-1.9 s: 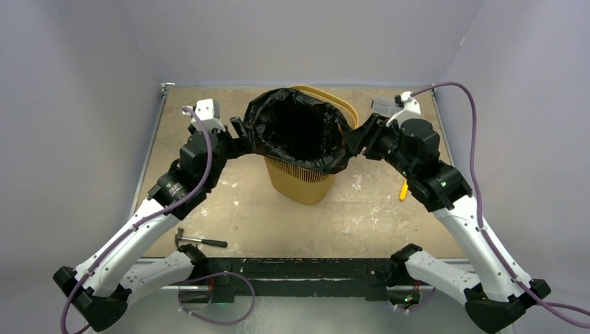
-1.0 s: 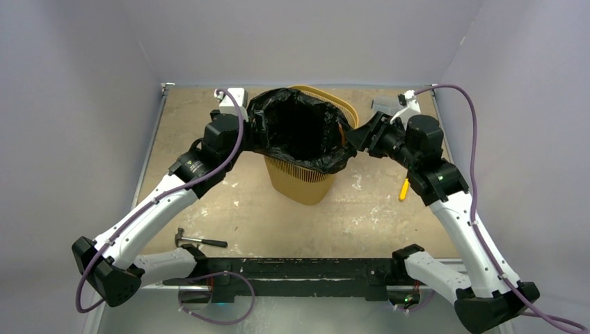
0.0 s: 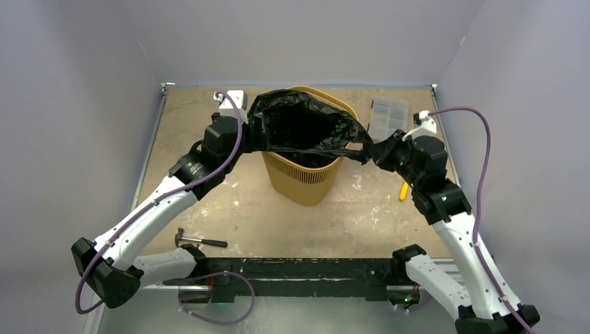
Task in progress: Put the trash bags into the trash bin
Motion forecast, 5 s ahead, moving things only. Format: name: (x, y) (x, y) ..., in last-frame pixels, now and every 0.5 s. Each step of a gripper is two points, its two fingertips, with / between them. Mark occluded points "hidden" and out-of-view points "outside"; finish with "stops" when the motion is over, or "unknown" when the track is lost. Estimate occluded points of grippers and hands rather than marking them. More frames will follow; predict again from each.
robot's left gripper: (241, 129)/(267, 130) (243, 130)/(267, 131) (242, 122)/(269, 124) (231, 125)/(257, 123) (246, 114)/(275, 115) (254, 52)/(274, 61) (276, 89)/(284, 92) (284, 91)/(285, 92) (287, 83)/(287, 83) (273, 69)/(280, 75) (272, 93)/(280, 96)
robot's right gripper: (370, 145)/(371, 146) (355, 160)/(358, 160) (367, 142)/(381, 144) (349, 103)/(367, 102) (349, 95)/(366, 91) (371, 110)/(387, 109) (367, 130)/(381, 131) (358, 139)/(368, 139) (364, 136)/(366, 136) (369, 120)/(371, 120) (365, 125)/(368, 124)

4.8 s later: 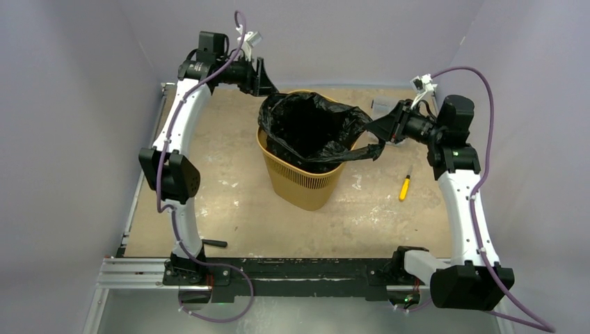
robot's left gripper: (270, 88)/(279, 92) (270, 83)/(278, 86) (274, 95)/(278, 99) (277, 98)/(277, 99) (262, 82)/(263, 83) (257, 58)/(272, 69) (296, 59)/(309, 87) (300, 67)/(305, 81) (302, 75)/(303, 76) (303, 68)/(304, 69) (296, 79)/(296, 80)
robot's right gripper: (366, 124)/(368, 124) (364, 128)/(367, 127) (363, 130)/(367, 129) (363, 131)/(367, 130) (366, 133)/(371, 131) (366, 129)/(369, 128) (365, 128)/(369, 127) (365, 129)/(369, 128) (369, 127)/(370, 127) (377, 113)/(378, 113) (374, 121)/(376, 121)

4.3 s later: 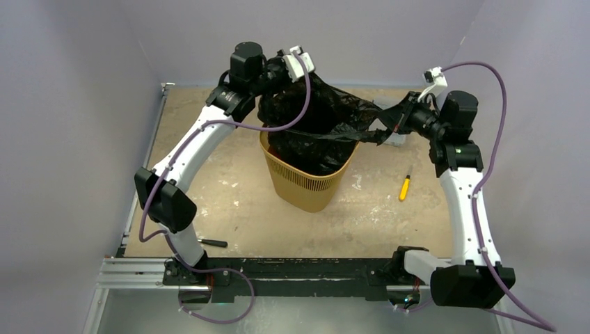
robot's left gripper: (303, 67)/(303, 68) (299, 79)/(299, 80) (295, 83)/(296, 84) (273, 80)/(274, 81) (273, 102)/(274, 102) (270, 107)/(273, 109) (234, 91)/(250, 92) (235, 93)/(252, 96) (246, 101)/(260, 116) (257, 90)/(263, 110) (264, 106)/(265, 119)
robot's right gripper: (378, 113)/(379, 113) (376, 116)/(377, 116) (368, 133)/(369, 133) (366, 132)/(367, 133) (364, 131)/(365, 131) (363, 130)/(365, 130) (375, 117)/(384, 119) (359, 112)/(367, 115) (356, 110)/(365, 114) (366, 107)/(379, 100) (367, 121)/(374, 109)

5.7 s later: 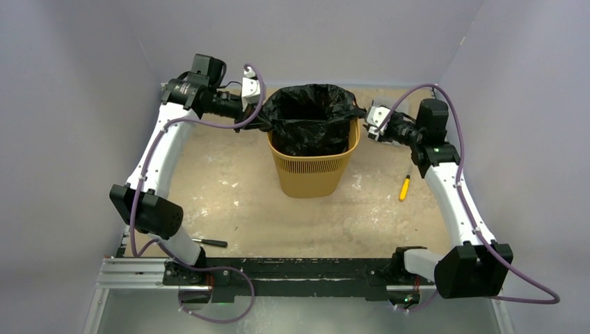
robot's left gripper: (273, 125)/(273, 126) (277, 128)/(277, 130) (276, 132)/(276, 133) (275, 138)/(275, 139) (273, 144)/(273, 145) (270, 149)/(270, 150) (271, 149)/(272, 152) (272, 145)/(274, 153) (262, 113)/(268, 115) (257, 115)/(266, 115) (264, 116)/(268, 115)
robot's right gripper: (363, 124)/(368, 112) (359, 118)/(362, 110) (361, 119)/(361, 119) (368, 128)/(368, 128) (367, 143)/(367, 143) (365, 153)/(365, 153) (362, 163)/(362, 163) stops

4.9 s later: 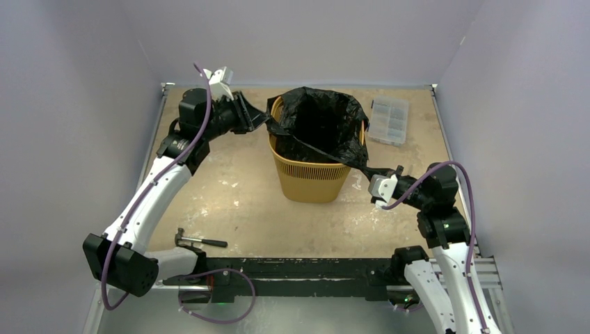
robot's left gripper: (264, 116)/(268, 115) (262, 117)/(272, 116) (264, 115)/(275, 114) (271, 117)/(272, 117) (264, 121)/(264, 121) (262, 137)/(262, 137) (267, 139)/(268, 139) (270, 143)/(270, 143) (271, 153)/(271, 153) (258, 160)/(261, 160) (224, 114)/(239, 109)
robot's right gripper: (360, 167)/(360, 167) (360, 167)/(360, 167) (360, 167)/(360, 167) (360, 167)/(360, 167) (361, 167)/(361, 167) (362, 165)/(362, 165) (361, 165)/(361, 165) (361, 163)/(361, 163) (360, 168)/(360, 168) (358, 180)/(372, 154) (383, 119)/(412, 107)

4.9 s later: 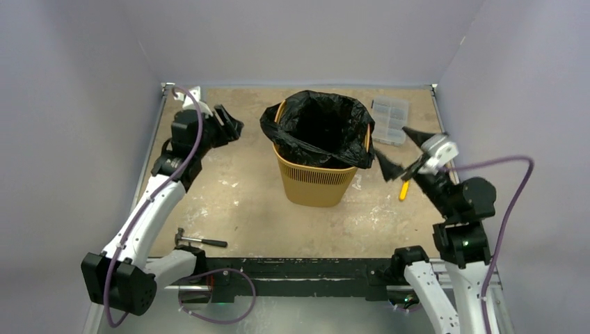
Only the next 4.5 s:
robot's left gripper: (226, 128)/(241, 123) (255, 106)/(265, 105) (263, 114)/(269, 113) (267, 118)/(272, 118) (259, 119)/(266, 117) (243, 102)/(254, 99) (261, 113)/(268, 112) (276, 123)/(277, 122) (283, 138)/(284, 138) (284, 139)/(284, 139)
robot's right gripper: (374, 146)/(401, 126) (369, 119)/(386, 120) (376, 127)/(385, 130) (369, 136)/(375, 138) (368, 140)/(372, 140) (368, 140)/(372, 140) (368, 140)/(372, 140) (368, 140)/(370, 140) (368, 145)/(368, 145) (366, 148)/(367, 148)

